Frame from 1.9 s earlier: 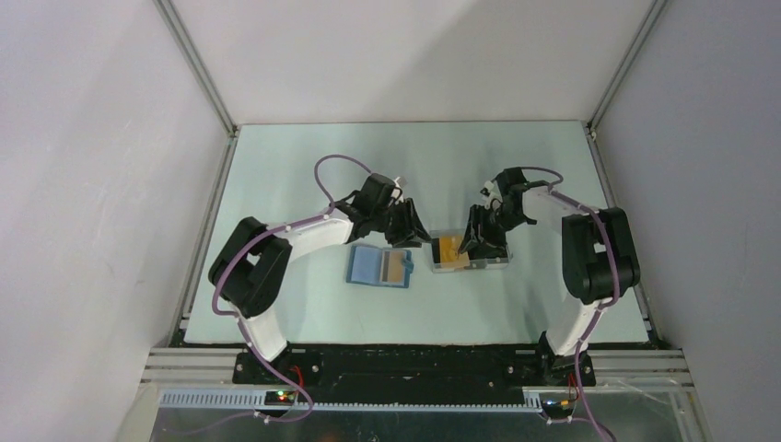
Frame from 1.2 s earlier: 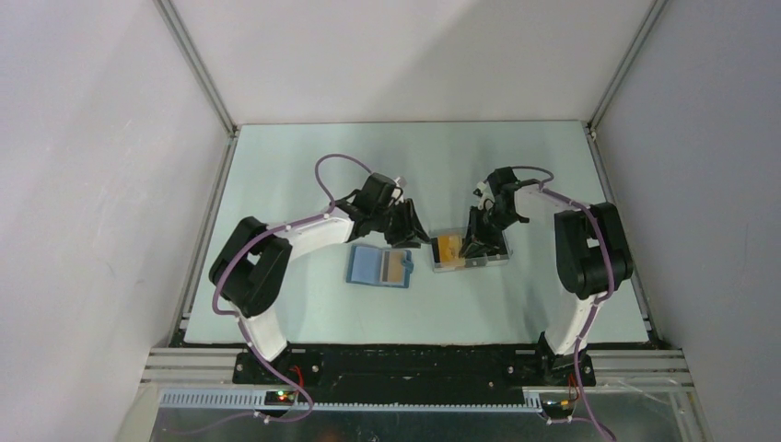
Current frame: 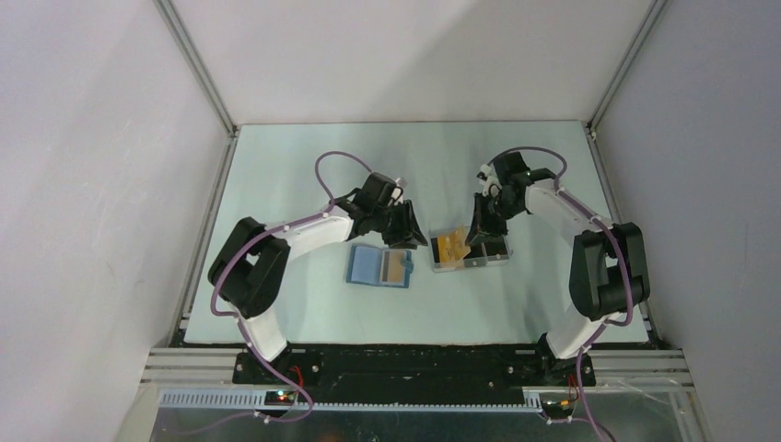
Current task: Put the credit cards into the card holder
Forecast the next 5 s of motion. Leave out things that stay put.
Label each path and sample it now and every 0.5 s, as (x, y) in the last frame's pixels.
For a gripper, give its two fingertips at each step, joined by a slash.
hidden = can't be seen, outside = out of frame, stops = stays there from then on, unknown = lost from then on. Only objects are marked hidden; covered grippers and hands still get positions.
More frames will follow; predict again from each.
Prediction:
orange card with black stripe: (451, 247) (449, 247) (453, 250) (468, 253) stops
robot's right gripper: (468, 243)/(468, 243) (463, 245)/(464, 245) (460, 244)/(479, 246) (446, 254)/(471, 251) (455, 253)/(477, 250) (457, 252)/(477, 250) (462, 253)/(477, 251) (462, 252)/(477, 251) (455, 247)/(470, 247) (464, 252)/(479, 251) (461, 255)/(477, 252)

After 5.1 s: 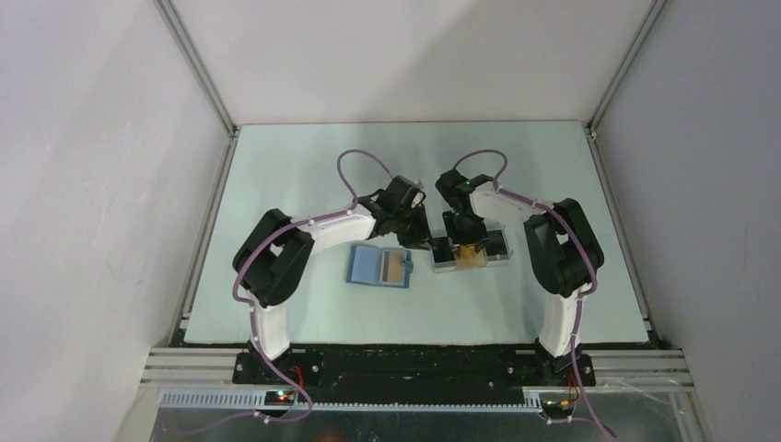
robot's right gripper: (462, 254)/(477, 251) (465, 253)/(481, 251) (460, 256)/(481, 252) (465, 255)/(477, 253) (461, 256)/(482, 253) (460, 255)/(482, 253) (472, 254)/(483, 254) (464, 256)/(483, 254) (468, 255)/(479, 254) (470, 255)/(482, 253) (475, 245)/(491, 242)

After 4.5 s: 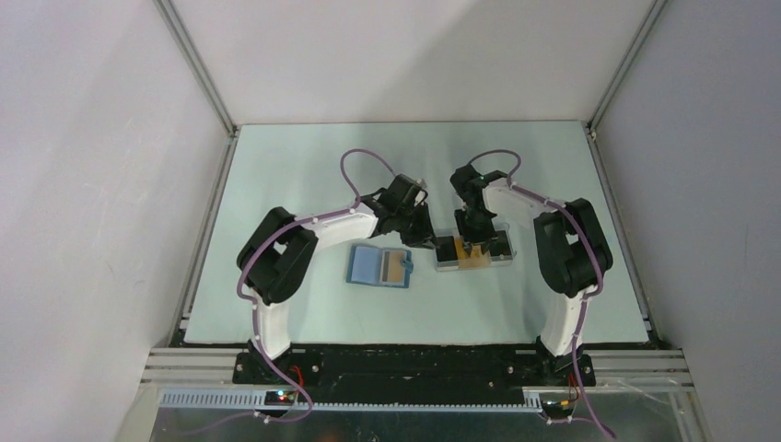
orange card with black stripe: (472, 253) (473, 253) (473, 253) (473, 253) (473, 250) (473, 250) (473, 250) (475, 248) (458, 218) (402, 244) (391, 269)
robot's left gripper: (436, 246)/(438, 246) (436, 246)/(438, 246) (436, 246)/(438, 246) (436, 246)/(438, 246) (436, 246)/(439, 246) (436, 246)/(439, 246) (436, 246)/(438, 246) (428, 244)/(440, 241) (383, 214)/(396, 208) (337, 260)/(351, 254) (343, 271)/(356, 269)
robot's right gripper: (471, 254)/(483, 252) (474, 246)/(491, 242) (465, 255)/(484, 252) (470, 254)/(474, 253) (475, 246)/(479, 246) (484, 243)/(485, 243) (487, 247)/(489, 247) (488, 240)/(488, 240) (461, 218)/(461, 218) (395, 250)/(395, 250) (389, 273)/(389, 273)

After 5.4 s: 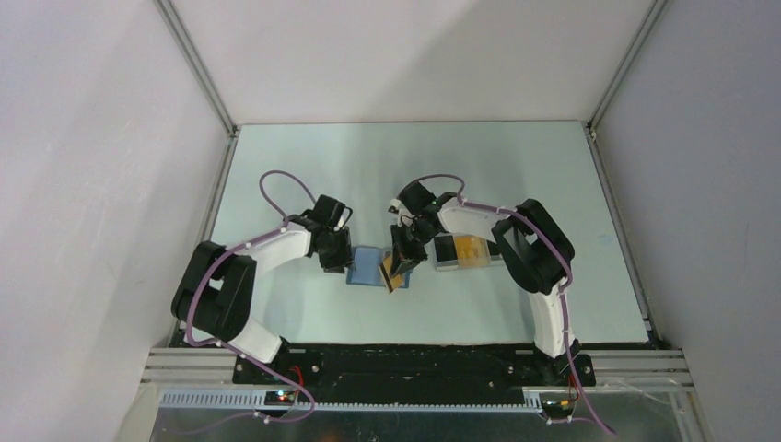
blue card holder: (379, 266) (379, 266) (379, 265) (378, 263) (378, 262) (378, 260) (387, 261) (396, 260) (399, 259) (399, 260) (389, 267)
orange card with black stripe: (393, 272) (391, 263) (389, 260) (388, 259) (386, 257) (381, 258) (388, 261) (397, 260) (399, 259) (394, 259) (381, 264)
robot's left gripper: (344, 270)/(353, 268) (346, 269)/(354, 268) (347, 269)/(354, 268) (347, 269)/(354, 268) (347, 269)/(353, 268) (348, 269)/(354, 268) (339, 256)/(346, 253) (349, 261)/(356, 258) (362, 263)/(368, 261) stops
robot's right gripper: (392, 276)/(392, 276) (390, 265)/(390, 265) (386, 268)/(386, 268) (383, 261)/(383, 261) (378, 261)/(378, 261) (372, 262)/(372, 262) (372, 261)/(387, 262) (379, 261)/(401, 259) (385, 259)/(408, 257) (388, 265)/(400, 264) (380, 273)/(392, 271)

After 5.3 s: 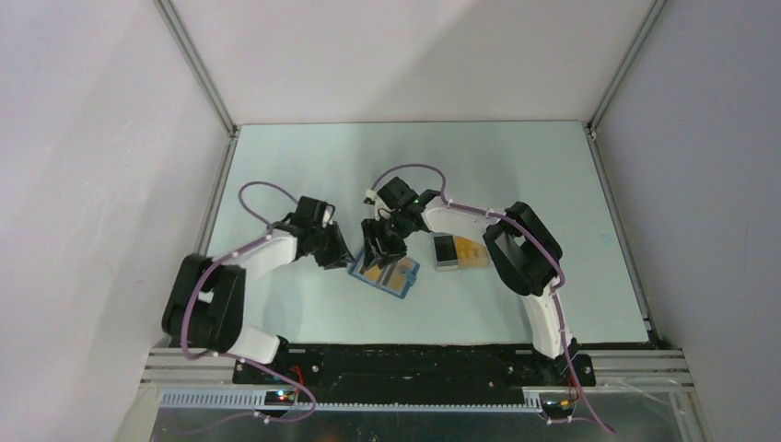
blue card holder: (383, 271) (383, 270) (390, 269) (395, 269) (399, 269) (403, 269) (389, 262) (373, 264) (369, 265) (374, 267) (379, 267)
orange card with black stripe: (373, 266) (373, 265) (381, 263) (385, 262) (389, 262) (393, 261) (379, 256) (362, 259) (355, 263) hidden hidden
robot's left gripper: (347, 263)/(353, 260) (342, 271)/(357, 262) (356, 268)/(368, 261) (368, 267)/(378, 261) (387, 261)/(395, 258) (387, 264)/(390, 263) (371, 258)/(371, 258) (356, 260)/(356, 260) (350, 263)/(350, 263) (366, 262)/(377, 261) (375, 266)/(397, 265)
robot's right gripper: (365, 269)/(378, 267) (371, 262)/(388, 259) (404, 274)/(421, 272) (407, 276)/(423, 274) (407, 276)/(423, 274) (411, 273)/(429, 269) (395, 259)/(413, 253) (386, 260)/(403, 254) (397, 263)/(408, 259) stops

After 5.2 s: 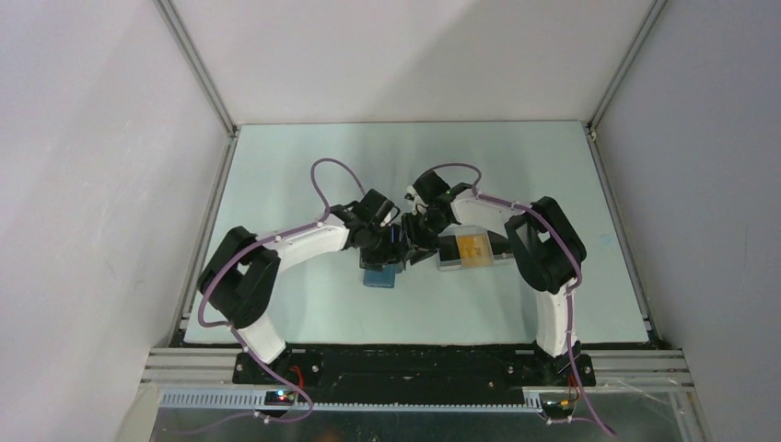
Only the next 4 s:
robot's left gripper: (384, 269)/(404, 267) (378, 272)/(393, 268) (375, 263)/(380, 261) (375, 267)/(376, 267) (376, 268)/(376, 268) (375, 268)/(377, 267) (369, 263)/(376, 260) (377, 269)/(382, 267) (380, 267)/(384, 264)
robot's right gripper: (401, 262)/(410, 263) (401, 264)/(408, 265) (397, 262)/(402, 263) (395, 261)/(396, 261) (386, 258)/(387, 259) (378, 261)/(381, 262) (381, 255)/(384, 256) stops

